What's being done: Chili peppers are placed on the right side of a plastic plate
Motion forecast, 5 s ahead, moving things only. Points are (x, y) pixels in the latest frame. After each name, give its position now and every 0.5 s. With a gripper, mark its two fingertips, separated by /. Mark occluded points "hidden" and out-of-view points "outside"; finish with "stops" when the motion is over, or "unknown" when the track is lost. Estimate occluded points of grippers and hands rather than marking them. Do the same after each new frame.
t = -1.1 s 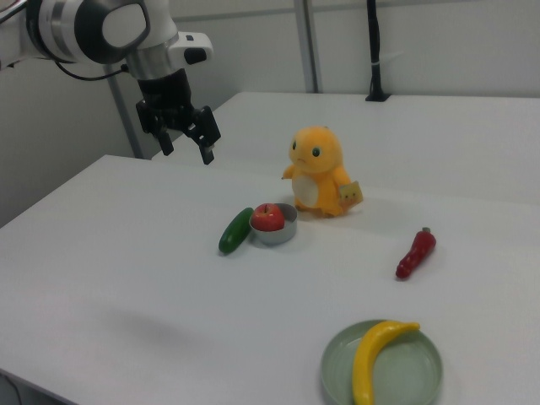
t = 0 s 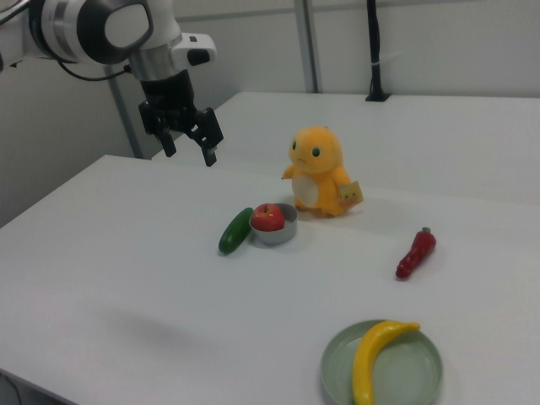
red chili pepper: (417, 254) (417, 254) (417, 254) (417, 254) (417, 254) (419, 256) (432, 266) (444, 277) (456, 291) (459, 335) (462, 379)
gripper: (212, 163)/(175, 155) (288, 157)/(247, 153) (386, 185)/(345, 183) (427, 228)/(387, 224) (425, 247)/(388, 243) (424, 257)/(397, 253) (419, 248)/(407, 246) (423, 229)/(410, 227) (474, 308)/(455, 307) outside outside

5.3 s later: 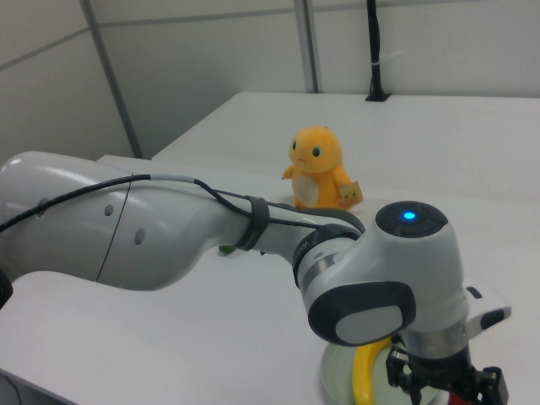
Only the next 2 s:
gripper: outside (435, 282)/(381, 262) (274, 155)/(238, 136) (202, 154)/(166, 141) (217, 164)/(177, 159)

